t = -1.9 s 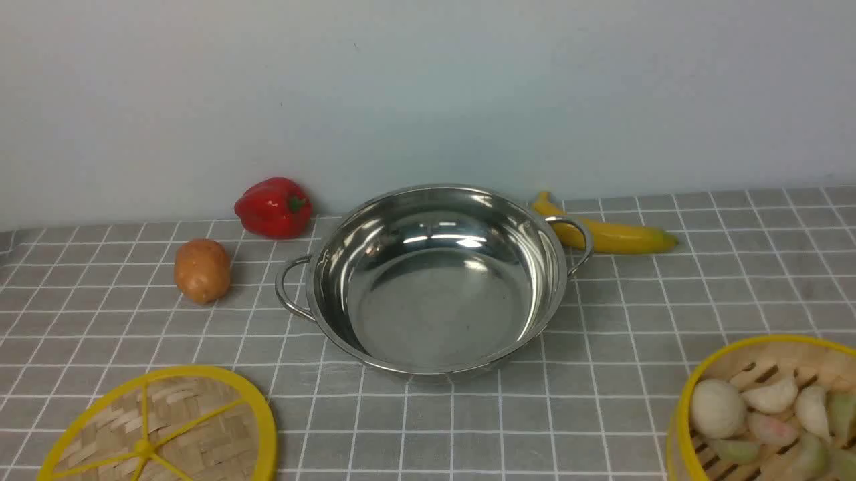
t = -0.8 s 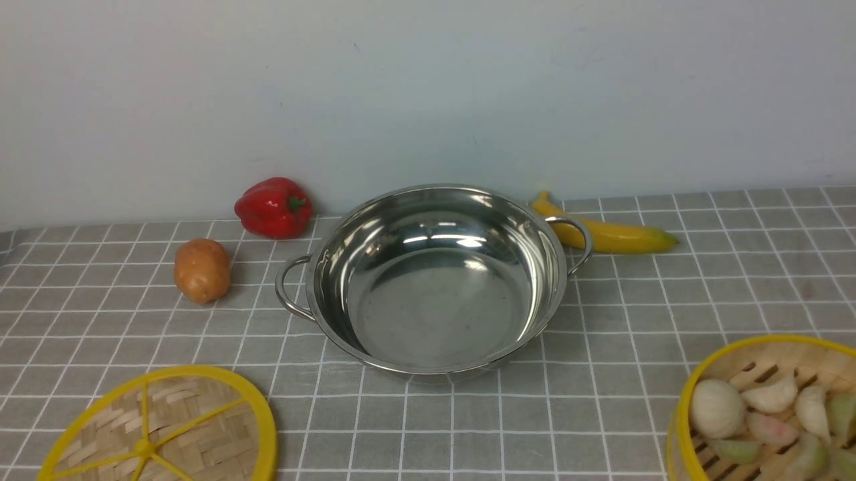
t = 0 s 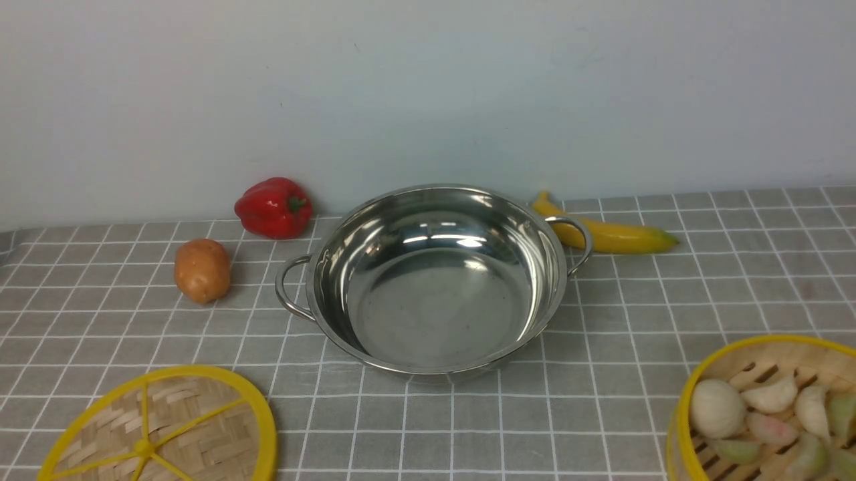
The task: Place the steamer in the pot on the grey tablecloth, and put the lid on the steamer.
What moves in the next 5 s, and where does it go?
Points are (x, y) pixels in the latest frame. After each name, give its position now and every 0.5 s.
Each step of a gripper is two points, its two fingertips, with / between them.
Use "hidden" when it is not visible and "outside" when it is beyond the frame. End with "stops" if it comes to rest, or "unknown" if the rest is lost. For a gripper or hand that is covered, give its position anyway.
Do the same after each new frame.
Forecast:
yellow-rimmed bamboo steamer with food: (789, 434) (789, 434) (789, 434) (789, 434) (789, 434) (789, 434) (788, 434) (787, 433) (770, 389) (729, 279) (640, 213)
robot's right gripper: outside outside outside outside outside/(813, 473) outside/(732, 480) outside outside outside (715, 361)/(726, 352) (607, 245)/(614, 232)

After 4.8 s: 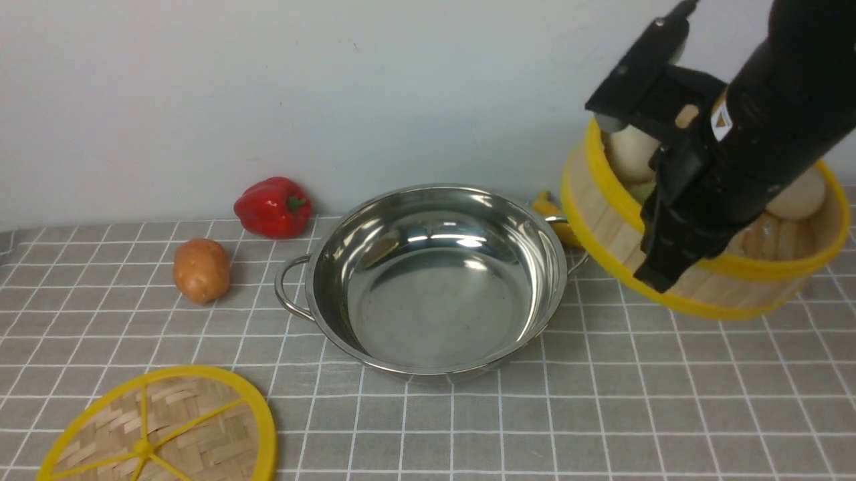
yellow-rimmed bamboo steamer with food: (705, 214) (543, 212) (469, 229) (454, 259) (441, 283) stops
robot's right gripper: (666, 248)/(675, 237) (509, 260)/(513, 246) (445, 284)/(447, 271) (429, 314)/(430, 302) (423, 329)/(424, 316) (426, 343)/(427, 331) (421, 338)/(426, 293) (347, 160)/(360, 137) (365, 68)/(366, 68) (367, 64)/(369, 62) outside

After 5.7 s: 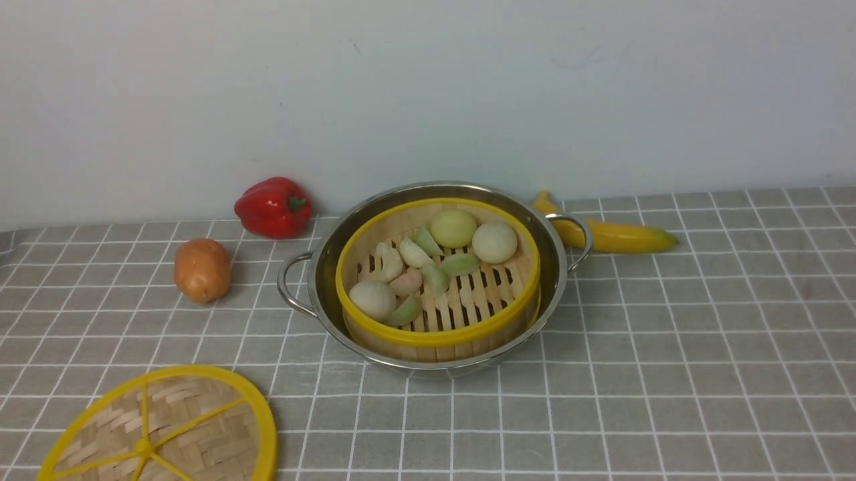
robot's left gripper: outside outside outside outside outside outside outside outside outside outside outside/(40, 428)

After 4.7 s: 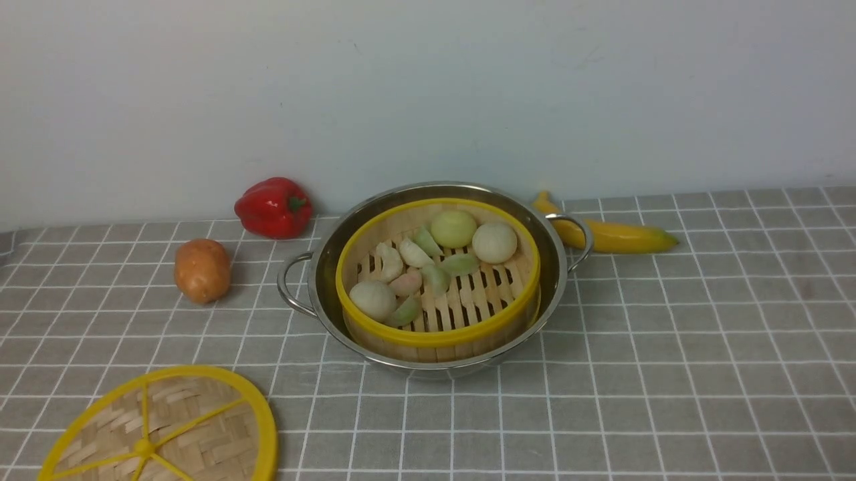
yellow-rimmed woven bamboo lid: (155, 449) (155, 449) (155, 449) (155, 449) (155, 449) (155, 449) (126, 350) (238, 188) (385, 214) (414, 224) (415, 232)
robot's left gripper: outside (51, 438)/(88, 440) (119, 446)/(150, 446) (129, 440)/(158, 440) (129, 450)/(159, 449) (137, 459)/(157, 457) (109, 353)/(126, 354) (188, 170)/(202, 178) (383, 194)/(391, 205) (397, 207)/(405, 218) (399, 207)/(407, 217)

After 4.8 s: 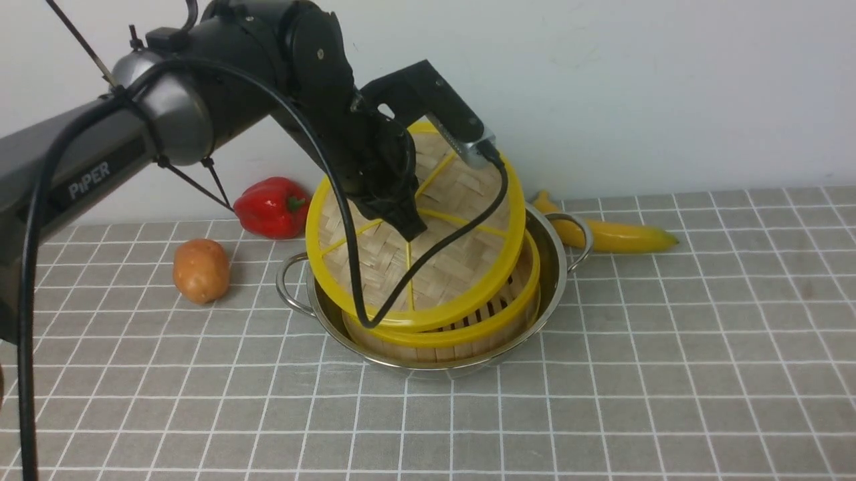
yellow-rimmed woven bamboo lid: (416, 226) (415, 238) (417, 234) (419, 240) (425, 241) (428, 240) (425, 250) (422, 261) stops
robot's left gripper: (399, 204)/(407, 215) (399, 217)/(406, 228) (402, 209)/(409, 220) (404, 217)/(410, 228) (405, 216)/(411, 227) (412, 213)/(418, 225) (414, 212)/(420, 223) (413, 198)/(426, 221) (412, 187)/(430, 215) (400, 200)/(424, 223) (398, 218)/(417, 233)

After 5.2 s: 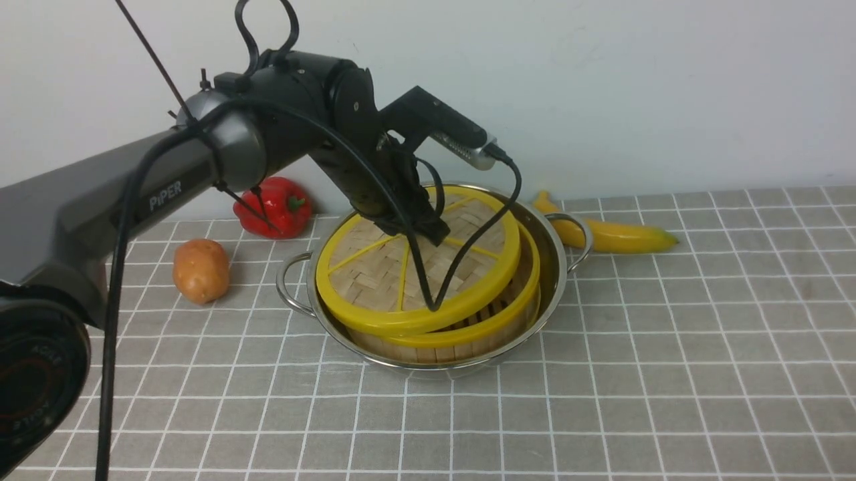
yellow-rimmed woven bamboo lid: (417, 261) (433, 265) (434, 265) (436, 266) (440, 269) (444, 270) (447, 268) (446, 268) stops
robot's left gripper: (406, 222)/(416, 229) (428, 225)/(437, 233) (431, 226)/(439, 234) (432, 227)/(440, 236) (438, 231)/(446, 240) (440, 233)/(447, 242) (444, 224)/(452, 233) (443, 224)/(450, 233) (443, 224)/(450, 232) (441, 226)/(449, 234) (430, 227)/(438, 235)

